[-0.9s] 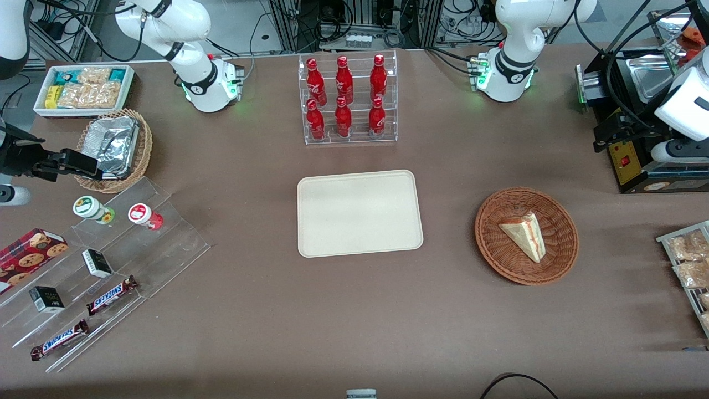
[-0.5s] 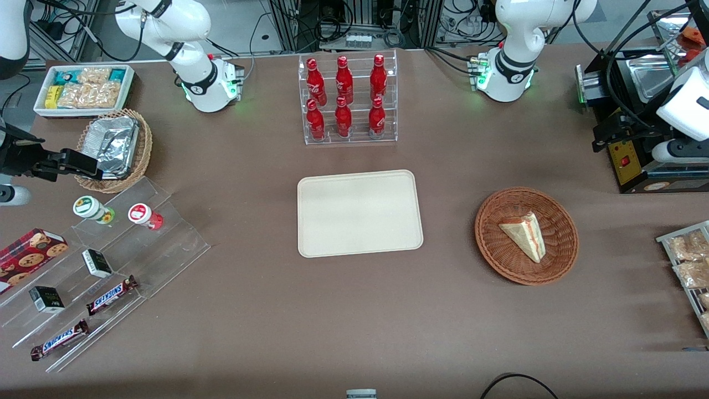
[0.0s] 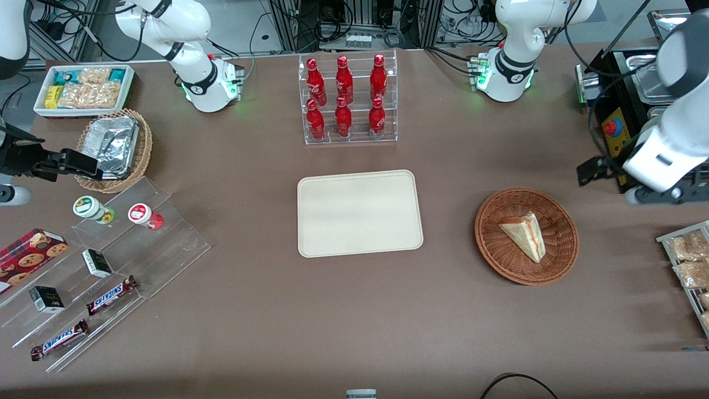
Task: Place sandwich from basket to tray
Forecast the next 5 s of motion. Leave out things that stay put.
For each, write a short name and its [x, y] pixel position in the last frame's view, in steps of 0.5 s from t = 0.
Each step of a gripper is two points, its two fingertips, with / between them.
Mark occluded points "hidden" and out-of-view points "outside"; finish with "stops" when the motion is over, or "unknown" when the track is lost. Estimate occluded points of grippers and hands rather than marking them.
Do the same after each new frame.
triangular sandwich: [526, 235] [526, 235] [526, 235] [529, 235] [531, 235] [534, 235] [479, 231] [417, 228] [368, 224] [356, 222] [356, 222]
gripper: [581, 182]/[625, 180] [545, 219]/[580, 211] [526, 230]/[554, 217] [516, 235]/[542, 222] [518, 236]/[534, 227] [531, 229]/[537, 226] [487, 218]/[493, 217] [407, 216]/[413, 215] [362, 215]/[367, 215] [353, 212]/[359, 212] [348, 209]/[372, 209]

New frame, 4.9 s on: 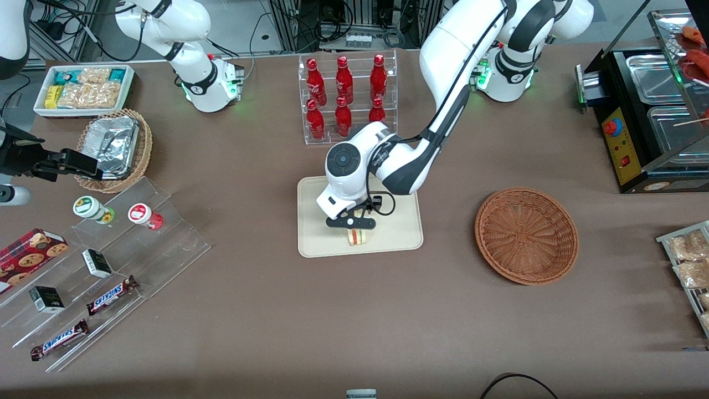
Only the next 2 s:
gripper: [348, 210]/[368, 211] [359, 208]/[392, 206] [428, 208]/[466, 199] [529, 180]/[571, 174] [567, 149]/[610, 146]

